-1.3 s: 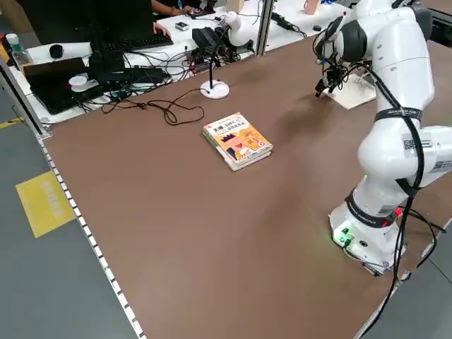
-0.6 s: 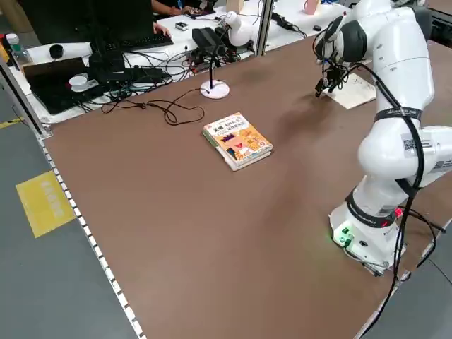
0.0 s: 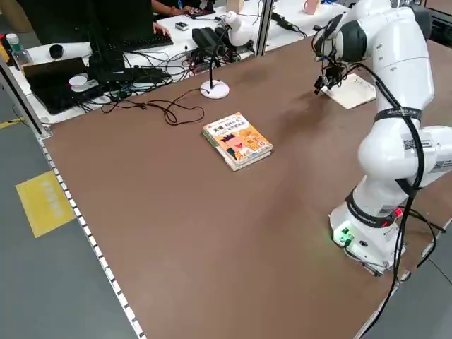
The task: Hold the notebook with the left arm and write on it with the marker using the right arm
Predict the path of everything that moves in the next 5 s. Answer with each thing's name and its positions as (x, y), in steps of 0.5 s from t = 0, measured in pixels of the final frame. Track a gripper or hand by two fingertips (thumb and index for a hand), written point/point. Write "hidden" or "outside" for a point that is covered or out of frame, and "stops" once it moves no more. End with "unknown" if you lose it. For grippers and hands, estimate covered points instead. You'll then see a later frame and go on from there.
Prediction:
black robot gripper: (316, 93)/(329, 88) (313, 80)/(327, 75) (310, 68)/(324, 63) (306, 54)/(321, 50) (297, 40)/(313, 36) (288, 25)/(306, 23) (283, 19)/(303, 16) (280, 16)/(301, 11) (275, 7)/(295, 7) (270, 5)/(291, 6) (266, 8)/(288, 8)
human hand on the right: (193, 9)/(198, 13) (194, 9)/(199, 13) (194, 10)/(200, 13) (194, 9)/(200, 12) (191, 5)/(196, 7) (187, 1)/(192, 3) outside outside outside outside outside

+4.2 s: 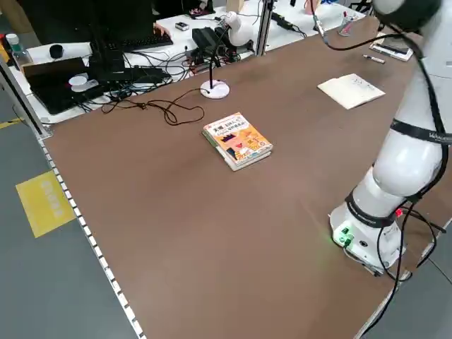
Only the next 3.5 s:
black robot gripper: (273, 4)/(292, 6) (269, 6)/(290, 7) (264, 9)/(287, 8) (264, 9)/(288, 7) (267, 7)/(292, 5) (271, 6)/(296, 3) stops
human hand on the left: (165, 30)/(170, 37) (165, 30)/(170, 37) (165, 30)/(170, 37) (165, 30)/(170, 37) (165, 30)/(170, 36) (165, 30)/(170, 36) (162, 29)/(166, 35) (158, 28)/(158, 33)

